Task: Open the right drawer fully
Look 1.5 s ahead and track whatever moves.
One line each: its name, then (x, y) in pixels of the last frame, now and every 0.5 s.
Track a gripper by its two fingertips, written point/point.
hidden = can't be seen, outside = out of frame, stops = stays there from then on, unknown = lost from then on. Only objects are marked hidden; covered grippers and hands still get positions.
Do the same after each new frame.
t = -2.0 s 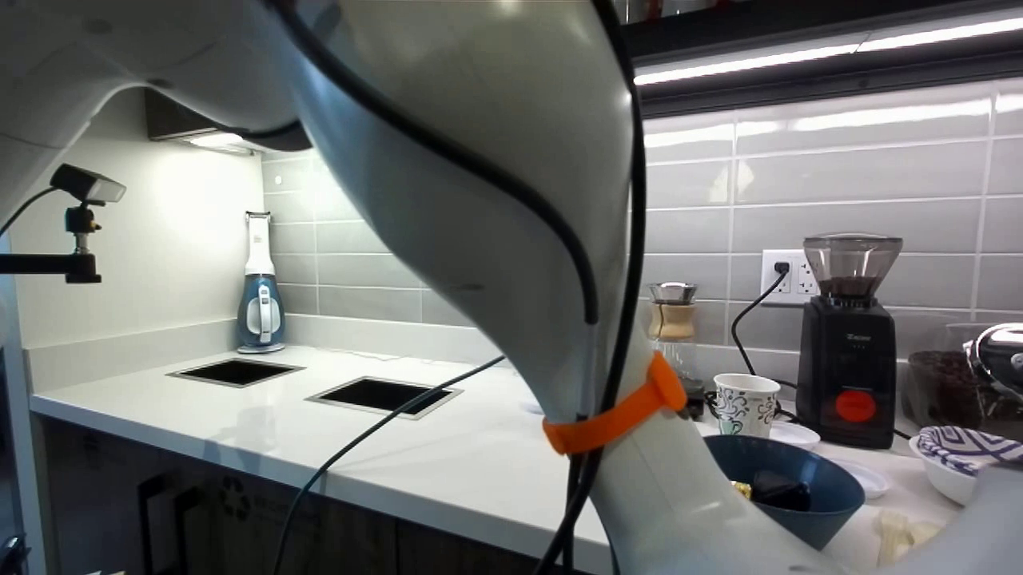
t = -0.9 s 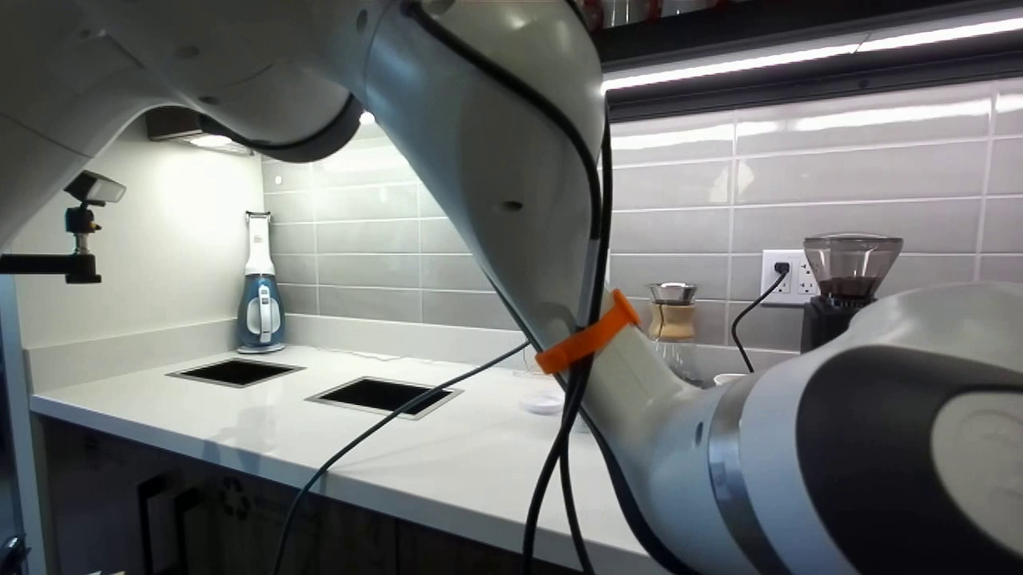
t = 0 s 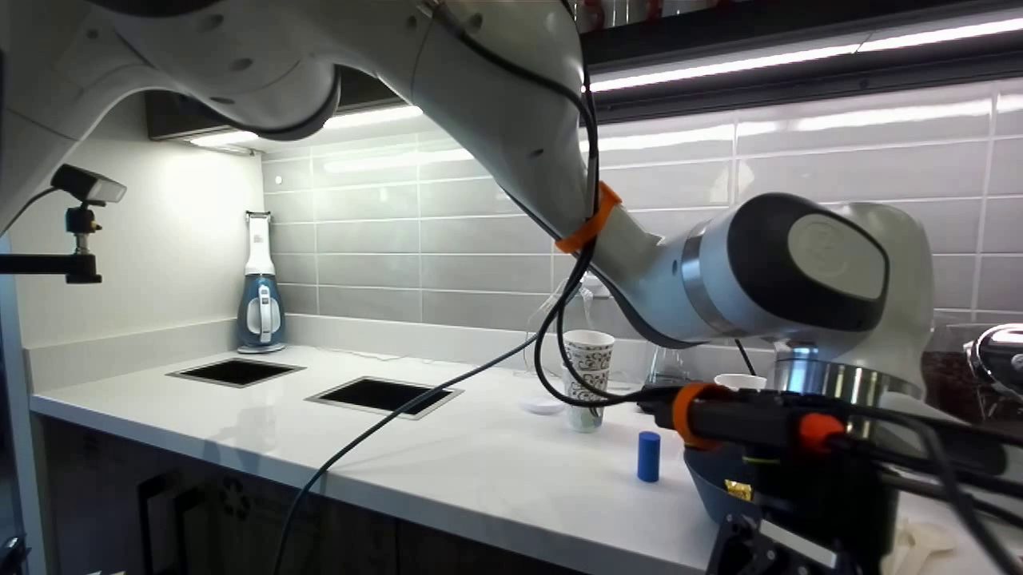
gripper: outside outside/(688, 572) (653, 485)/(633, 440) (528, 381)/(543, 364)

